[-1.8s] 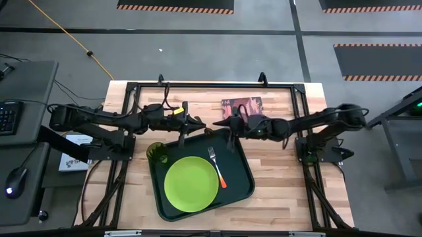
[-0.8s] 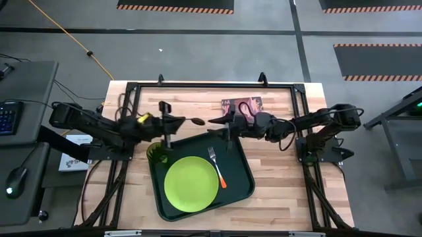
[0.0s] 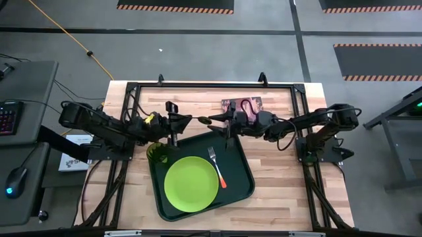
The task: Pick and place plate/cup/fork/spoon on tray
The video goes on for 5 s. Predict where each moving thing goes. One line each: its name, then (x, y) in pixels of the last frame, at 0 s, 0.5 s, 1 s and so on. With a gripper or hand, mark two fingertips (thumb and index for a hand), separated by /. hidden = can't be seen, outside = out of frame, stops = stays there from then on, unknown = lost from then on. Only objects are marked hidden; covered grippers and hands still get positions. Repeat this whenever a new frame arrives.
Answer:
dark metal spoon: (195, 118) (197, 119) (197, 118) (198, 117) (203, 121) (208, 127) (213, 133) (214, 134) (214, 133) (204, 124) (198, 115)
robot's left gripper: (192, 117)/(192, 117) (193, 117)/(193, 117) (194, 117)/(194, 117) (195, 116)/(195, 117) (194, 116)/(195, 125) (195, 117)/(198, 128) (203, 128)/(205, 137) (203, 134)/(204, 142) (201, 139)/(201, 139) (192, 130)/(192, 130) (193, 123)/(193, 124)
robot's right gripper: (208, 126)/(209, 118) (208, 122)/(209, 115) (207, 122)/(208, 116) (208, 118)/(208, 118) (220, 110)/(220, 110) (234, 117)/(234, 117) (226, 129)/(226, 129) (223, 133)/(223, 133) (223, 131)/(223, 131) (226, 128)/(230, 120) (228, 122)/(233, 113)

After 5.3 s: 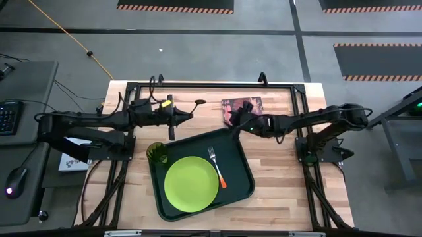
dark metal spoon: (194, 109) (196, 107) (196, 106) (208, 111) (217, 115) (218, 117) (219, 116) (227, 124) (232, 146) (231, 166) (229, 167)
robot's left gripper: (193, 116)/(193, 116) (196, 115)/(196, 115) (197, 113)/(197, 113) (207, 116)/(207, 116) (217, 124)/(217, 124) (217, 125)/(217, 125) (217, 124)/(217, 125) (208, 113)/(208, 118) (194, 106)/(194, 113) stops
robot's right gripper: (223, 122)/(228, 113) (216, 120)/(219, 110) (217, 120)/(219, 110) (224, 114)/(227, 104) (222, 113)/(225, 102) (223, 115)/(225, 105) (225, 107)/(225, 107) (233, 106)/(233, 106) (230, 133)/(230, 133) (223, 152)/(223, 152) (224, 154)/(224, 154)

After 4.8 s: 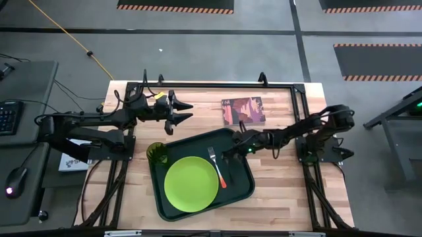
robot's left gripper: (193, 107)/(193, 114) (193, 107)/(193, 114) (193, 107)/(193, 114) (193, 107)/(193, 114) (193, 108)/(193, 115) (173, 110)/(173, 117) (161, 107)/(160, 115) (171, 126)/(169, 133) (165, 133)/(165, 135) (168, 133)/(168, 133) (169, 138)/(169, 138)
robot's right gripper: (223, 154)/(223, 154) (224, 152)/(224, 152) (225, 152)/(226, 150) (225, 150)/(226, 146) (215, 133)/(216, 130) (212, 114)/(214, 110) (223, 113)/(224, 108) (223, 113)/(224, 109) stops

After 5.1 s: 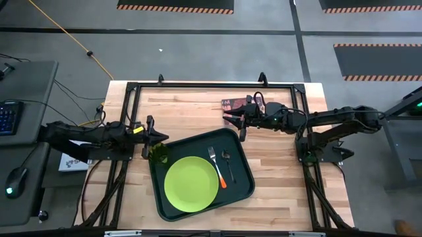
robot's right gripper: (223, 117)/(224, 112) (223, 117)/(224, 112) (223, 117)/(224, 113) (223, 117)/(224, 113) (224, 117)/(225, 113) (247, 121)/(247, 117) (263, 125)/(263, 121) (268, 124)/(268, 120) (265, 127)/(265, 123) (263, 133)/(263, 129) (263, 133)/(263, 129)

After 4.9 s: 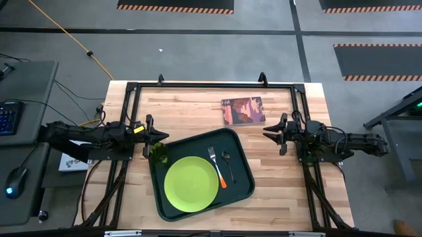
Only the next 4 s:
human hand: outside outside outside outside outside outside (0, 192)/(3, 180) (1, 185)/(10, 173) (1, 185)/(10, 174)

